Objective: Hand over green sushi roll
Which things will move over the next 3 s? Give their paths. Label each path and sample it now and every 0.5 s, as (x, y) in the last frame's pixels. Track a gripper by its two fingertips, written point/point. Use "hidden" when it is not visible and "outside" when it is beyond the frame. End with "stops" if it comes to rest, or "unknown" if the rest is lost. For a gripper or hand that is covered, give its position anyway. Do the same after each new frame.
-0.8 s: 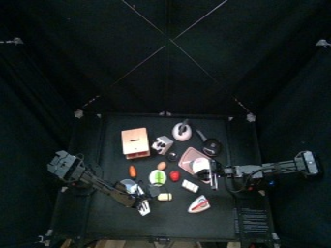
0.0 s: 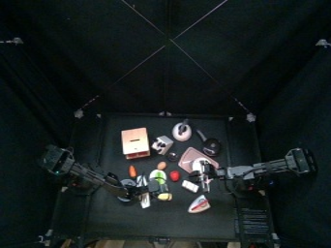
right gripper: (188, 176)/(188, 173) (180, 189)/(177, 173) (172, 191)/(169, 174) (170, 191)/(167, 175) (168, 191)/(166, 176) (167, 189)/(165, 178) (166, 187)/(165, 180)

